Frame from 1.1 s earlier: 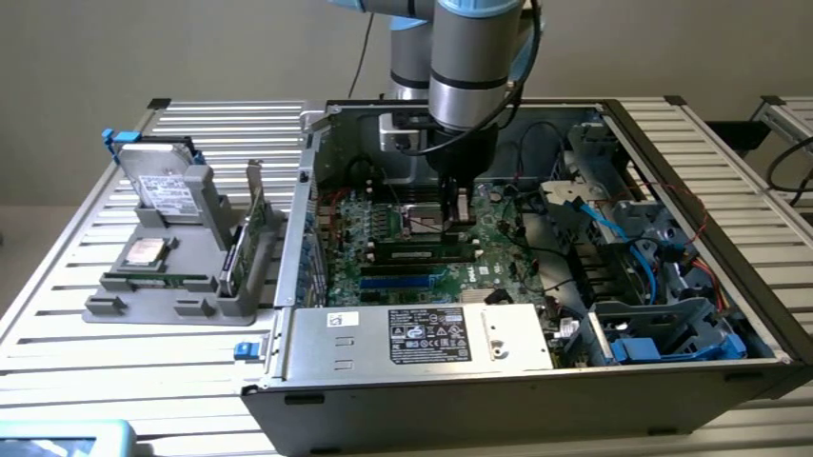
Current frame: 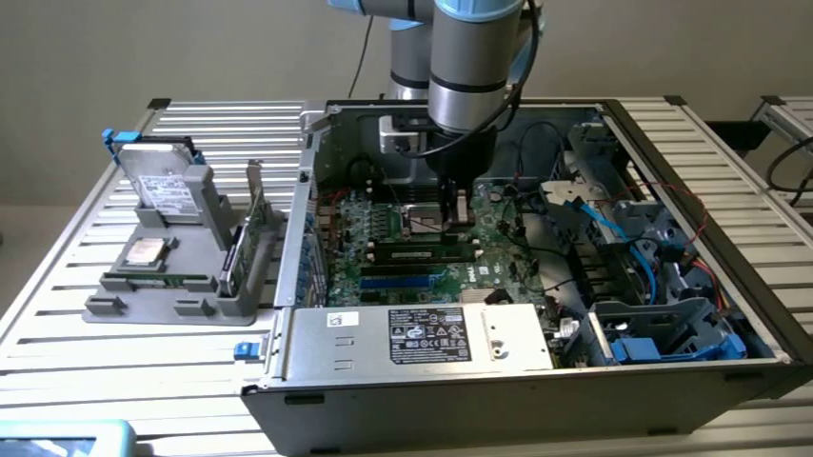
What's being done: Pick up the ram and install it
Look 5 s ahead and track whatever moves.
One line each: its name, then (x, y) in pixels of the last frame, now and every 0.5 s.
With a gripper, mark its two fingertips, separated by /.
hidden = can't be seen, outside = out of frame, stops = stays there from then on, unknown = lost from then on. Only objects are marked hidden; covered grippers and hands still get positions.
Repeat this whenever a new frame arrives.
gripper: (447, 243)/(447, 243) (447, 244)/(447, 244) (447, 244)/(447, 245) (447, 245)/(447, 245) (447, 245)/(447, 246) (441, 241)/(441, 242) (429, 241)/(429, 242) (417, 242)/(417, 242) stops

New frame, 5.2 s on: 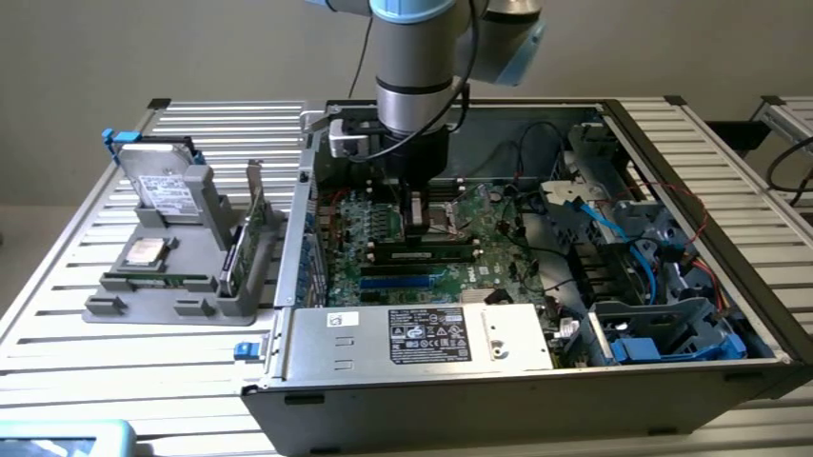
gripper: (412, 244)/(412, 245) (414, 245)/(414, 245) (414, 246)/(414, 246) (414, 247)/(414, 247) (414, 245)/(414, 246) (415, 240)/(415, 241) (422, 238)/(422, 238) stops

